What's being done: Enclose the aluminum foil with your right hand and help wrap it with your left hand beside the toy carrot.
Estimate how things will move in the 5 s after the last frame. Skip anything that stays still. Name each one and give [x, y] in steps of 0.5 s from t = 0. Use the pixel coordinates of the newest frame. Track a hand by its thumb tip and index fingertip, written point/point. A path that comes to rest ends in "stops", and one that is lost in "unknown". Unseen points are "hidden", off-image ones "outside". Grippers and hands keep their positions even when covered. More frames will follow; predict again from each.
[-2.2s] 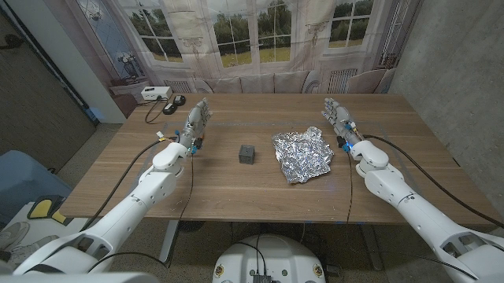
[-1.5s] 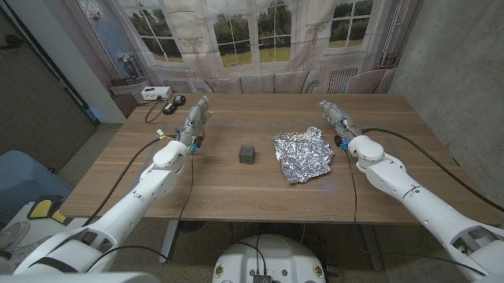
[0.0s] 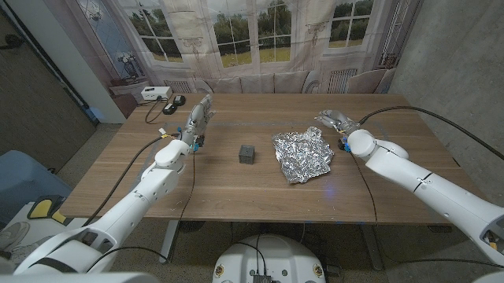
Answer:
crumpled aluminum foil sheet: [302, 155] [302, 155] [302, 155] [302, 155] [302, 155] [311, 158] [318, 160] [320, 157] [312, 153] [303, 149] [292, 145]
left robot hand: [214, 112]/[209, 95] [211, 114]/[206, 97] [208, 116]/[202, 99] [206, 117]/[198, 100] stops
right robot hand: [315, 119]/[320, 112] [313, 124]/[319, 116] [311, 127]/[317, 119] [310, 130]/[316, 121] [309, 131]/[313, 125] [310, 132]/[313, 126] [312, 131]/[314, 126] [312, 128]/[314, 122] [307, 121]/[309, 116] [300, 116]/[301, 111] [292, 111]/[291, 108]

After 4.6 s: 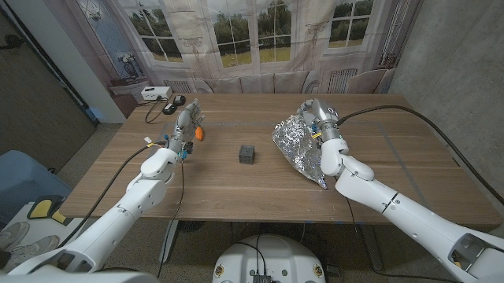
crumpled aluminum foil sheet: [301, 148] [290, 144] [279, 143] [268, 141] [258, 142] [252, 143] [247, 147] [245, 150] [244, 152] stops
left robot hand: [204, 116]/[197, 99] [202, 116]/[195, 100] [200, 118]/[193, 101] [198, 119]/[191, 102] [197, 120]/[189, 102] [195, 120]/[186, 103] [193, 120]/[185, 104] [192, 120]/[184, 104] [192, 120]/[183, 104] [191, 120]/[182, 104] [195, 119]/[189, 103]
right robot hand: [298, 115]/[298, 110] [291, 110]/[289, 107] [279, 108]/[277, 105] [268, 107]/[264, 104] [256, 108]/[253, 105] [247, 111]/[243, 108] [237, 116]/[234, 113] [232, 121]/[228, 117] [228, 125]/[223, 119] [224, 130]/[218, 121] [227, 130]/[220, 122]

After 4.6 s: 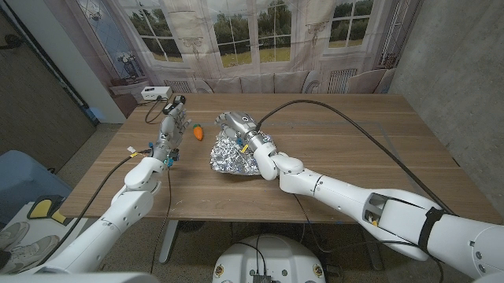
left robot hand: [191, 120]/[182, 104] [196, 119]/[191, 103] [201, 118]/[200, 103] [206, 117]/[209, 102] [215, 122]/[214, 105] [223, 127]/[220, 109] [224, 132]/[223, 113] [225, 138]/[226, 118] [225, 144]/[229, 124] [223, 147]/[233, 129] [225, 148]/[234, 131]
right robot hand: [224, 130]/[217, 122] [227, 130]/[221, 122] [231, 130]/[226, 121] [235, 130]/[231, 121] [238, 134]/[234, 122] [240, 136]/[237, 123] [241, 138]/[237, 123] [243, 140]/[238, 125] [249, 147]/[246, 131] [257, 152]/[252, 137] [258, 155]/[255, 139]

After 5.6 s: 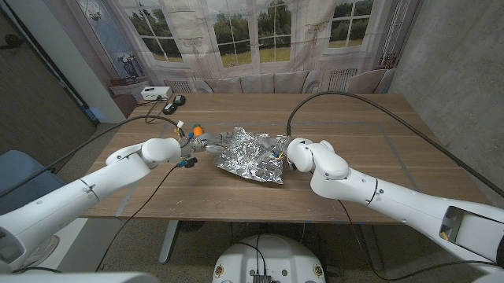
crumpled aluminum foil sheet: [251, 156] [252, 156] [250, 156] [247, 154] [247, 149] [248, 148] [248, 146] [247, 145] [247, 146] [245, 153] [245, 153]
left robot hand: [228, 150]/[235, 134] [229, 154]/[236, 139] [231, 153]/[237, 139] [231, 150]/[238, 136] [230, 146]/[235, 131] [231, 147]/[234, 132] [231, 145]/[234, 129] [231, 142]/[235, 125] [230, 142]/[233, 126] [224, 147]/[228, 130] [224, 138]/[223, 120]
right robot hand: [259, 157]/[257, 141] [258, 158]/[255, 141] [256, 159]/[254, 143] [252, 158]/[251, 140] [253, 155]/[249, 137] [252, 156]/[253, 138] [253, 154]/[253, 136] [255, 150]/[252, 133] [258, 148]/[254, 128] [259, 146]/[255, 123] [253, 141]/[250, 125]

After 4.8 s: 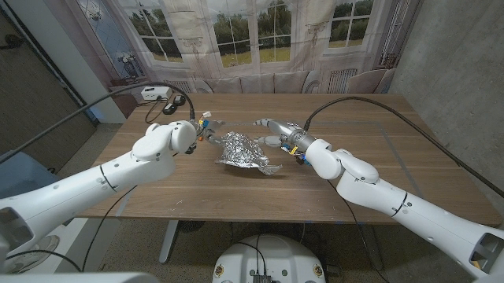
crumpled aluminum foil sheet: [245, 153] [245, 153] [246, 154] [246, 154] [247, 156] [247, 158] [248, 160] [247, 160] [250, 158] [254, 154] [259, 150]
left robot hand: [223, 142]/[225, 123] [225, 132]/[220, 116] [208, 118]/[205, 101] [192, 105]/[190, 86] [184, 99]/[183, 78] [182, 98]/[180, 77] [180, 97]/[178, 75] [182, 96]/[180, 74] [184, 95]/[183, 74] stops
right robot hand: [256, 140]/[254, 123] [248, 144]/[243, 130] [243, 149]/[239, 134] [238, 154]/[234, 138] [237, 158]/[235, 141] [241, 161]/[240, 143] [244, 164]/[244, 145] [243, 164]/[242, 145] [247, 162]/[244, 144] [252, 159]/[249, 141] [257, 157]/[255, 139]

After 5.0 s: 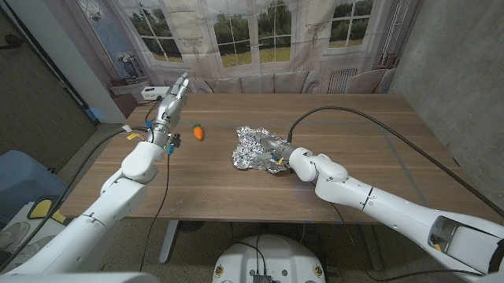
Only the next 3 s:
right robot hand: [257, 157]/[255, 139] [258, 155]/[257, 138] [260, 153]/[259, 137] [260, 150]/[260, 134] [257, 139]/[259, 125] [254, 128]/[257, 115] [253, 121]/[257, 109]

